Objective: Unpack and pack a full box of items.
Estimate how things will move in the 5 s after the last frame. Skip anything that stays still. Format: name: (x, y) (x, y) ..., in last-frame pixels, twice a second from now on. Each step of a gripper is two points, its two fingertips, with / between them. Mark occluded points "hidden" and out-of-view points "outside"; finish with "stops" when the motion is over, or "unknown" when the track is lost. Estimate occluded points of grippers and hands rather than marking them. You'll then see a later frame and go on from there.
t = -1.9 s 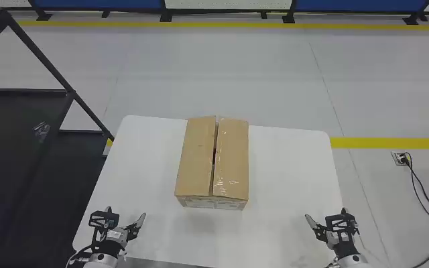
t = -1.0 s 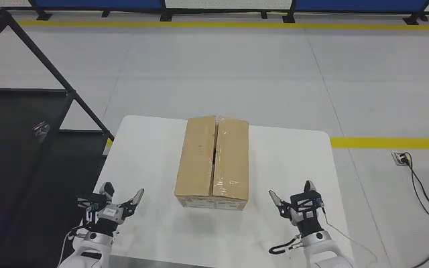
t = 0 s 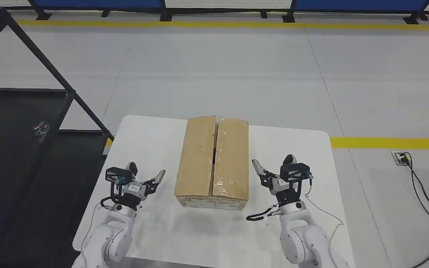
brown cardboard box: (212, 163) (212, 163) (216, 163) (221, 164) (227, 164) (233, 165) (233, 165) (233, 165) (233, 165) (235, 163) (239, 160)
robot's left gripper: (129, 164)/(165, 172) (139, 164)/(174, 174) (149, 165)/(183, 178) (165, 165)/(197, 182) (186, 169)/(216, 192) (181, 168)/(211, 192) (151, 160)/(185, 175) stops
robot's right gripper: (251, 162)/(289, 156) (246, 167)/(285, 156) (244, 171)/(283, 157) (247, 174)/(286, 159) (248, 174)/(287, 158) (248, 180)/(290, 157) (237, 220)/(275, 189) (226, 226)/(266, 206) (215, 215)/(256, 202) (226, 207)/(268, 198) (241, 204)/(283, 197)

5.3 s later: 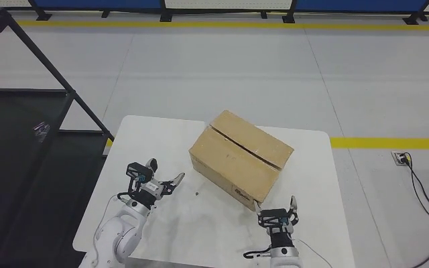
brown cardboard box: (241, 159) (241, 159) (241, 159) (241, 159) (241, 159) (241, 159) (241, 159) (239, 169) (239, 174) stops
robot's left gripper: (150, 159)/(184, 174) (146, 160)/(181, 173) (143, 146)/(177, 154) (140, 145)/(175, 153) (138, 147)/(173, 153) (141, 146)/(176, 152) (139, 145)/(174, 150) (139, 144)/(173, 150) (151, 146)/(183, 154) (162, 148)/(193, 161) (167, 152)/(196, 169)
robot's right gripper: (251, 201)/(295, 197) (252, 200)/(296, 192) (251, 205)/(286, 186) (269, 178)/(292, 171) (275, 169)/(283, 170) (273, 180)/(273, 173) (259, 181)/(265, 172) (257, 180)/(257, 180) (255, 192)/(255, 191) (272, 209)/(273, 182) (306, 203)/(301, 174)

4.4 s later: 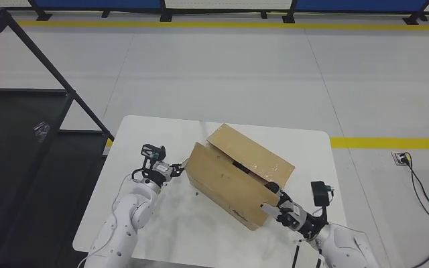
robot's left gripper: (160, 147)/(191, 159) (166, 151)/(196, 167) (166, 152)/(195, 169) (166, 151)/(195, 168) (165, 151)/(194, 168) (163, 152)/(193, 168) (158, 154)/(188, 169) (158, 156)/(188, 171) (164, 158)/(193, 176) (152, 154)/(184, 167) (160, 138)/(189, 155)
robot's right gripper: (262, 208)/(266, 185) (307, 200)/(299, 173) (290, 224)/(306, 187) (278, 249)/(296, 204) (263, 239)/(284, 205) (257, 226)/(282, 195) (251, 221)/(276, 189) (263, 208)/(293, 182) (274, 204)/(306, 181) (276, 204)/(308, 180) (289, 212)/(323, 187)

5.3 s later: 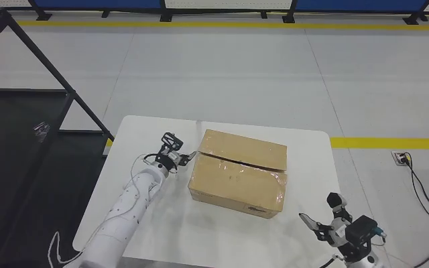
robot's left gripper: (169, 133)/(197, 153) (173, 127)/(202, 145) (159, 126)/(191, 139) (143, 134)/(177, 144) (129, 146)/(165, 151) (121, 156)/(157, 159) (128, 161)/(162, 168) (143, 156)/(172, 172) (151, 147)/(179, 165) (132, 142)/(165, 152) (114, 154)/(149, 154)
robot's right gripper: (298, 216)/(333, 193) (302, 218)/(338, 196) (296, 216)/(329, 191) (288, 213)/(321, 187) (281, 211)/(312, 182) (278, 210)/(308, 181) (277, 209)/(307, 180) (276, 208)/(306, 179) (280, 210)/(311, 183) (277, 209)/(308, 180) (273, 206)/(303, 177)

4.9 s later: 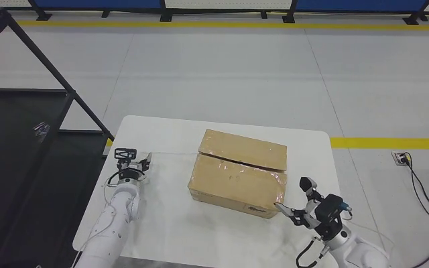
brown cardboard box: (239, 174) (239, 174) (239, 174) (239, 174) (239, 174) (239, 174) (239, 174) (238, 178) (236, 184) stops
robot's left gripper: (116, 151)/(152, 153) (110, 161)/(146, 158) (112, 169)/(148, 166) (105, 169)/(143, 166) (117, 159)/(153, 167) (130, 159)/(164, 171) (140, 157)/(165, 168) (143, 158)/(168, 171) (153, 161)/(176, 180) (167, 180)/(188, 207) (167, 177)/(190, 201)
robot's right gripper: (273, 206)/(303, 177) (272, 207)/(302, 177) (272, 209)/(301, 179) (274, 206)/(303, 175) (284, 200)/(302, 167) (282, 195)/(298, 170) (298, 182)/(292, 174) (297, 192)/(281, 179) (280, 242)/(265, 211) (274, 258)/(261, 224) (299, 203)/(274, 187)

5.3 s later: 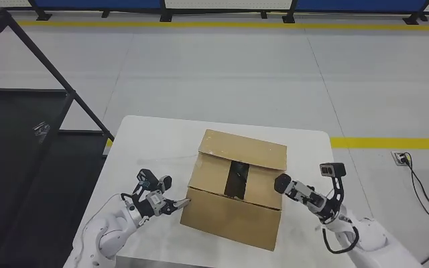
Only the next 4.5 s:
robot's left gripper: (167, 176)/(190, 200) (168, 176)/(190, 200) (167, 175)/(190, 199) (168, 175)/(192, 198) (175, 175)/(198, 199) (173, 177)/(197, 201) (171, 176)/(195, 200) (144, 163)/(169, 180) (140, 162)/(166, 178) (141, 161)/(166, 177)
robot's right gripper: (298, 185)/(276, 179) (289, 161)/(275, 171) (273, 134)/(276, 140) (253, 135)/(266, 133) (261, 122)/(272, 127) (265, 109)/(276, 124) (267, 110)/(277, 126) (299, 123)/(294, 135) (291, 141)/(287, 151) (288, 147)/(285, 158)

